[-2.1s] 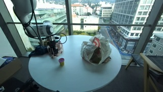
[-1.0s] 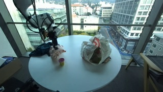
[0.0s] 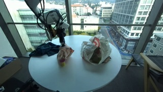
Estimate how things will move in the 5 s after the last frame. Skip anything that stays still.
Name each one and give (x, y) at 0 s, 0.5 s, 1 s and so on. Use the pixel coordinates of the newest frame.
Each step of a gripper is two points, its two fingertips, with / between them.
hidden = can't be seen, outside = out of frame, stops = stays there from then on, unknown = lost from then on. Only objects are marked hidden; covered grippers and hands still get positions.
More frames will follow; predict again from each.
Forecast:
pink cloth: (65, 53) (65, 55) (68, 64) stops
gripper: (64, 48)/(64, 49) (60, 49)/(61, 50) (57, 50)/(58, 53) (63, 54)/(61, 53) (61, 58)/(58, 56) (63, 61)/(60, 57) (64, 63)/(61, 59) (63, 65)/(60, 61) (64, 65)/(61, 61) (64, 65)/(61, 62) (62, 64)/(60, 62)

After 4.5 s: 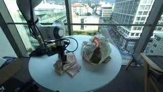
pink cloth: (67, 64) (67, 64) (67, 64) (67, 64) (65, 63) (58, 48) (52, 27) (53, 28) (55, 32) (57, 41) (58, 56)
gripper: (64, 65)/(61, 63) (62, 64)/(59, 62) (66, 65)/(64, 63) (64, 64)/(61, 62) (61, 61)/(59, 60) (57, 43)/(54, 42) (50, 21)/(48, 21) (46, 9)/(44, 10) (50, 15)/(48, 16) (57, 36)/(54, 35) (58, 53)/(55, 51)

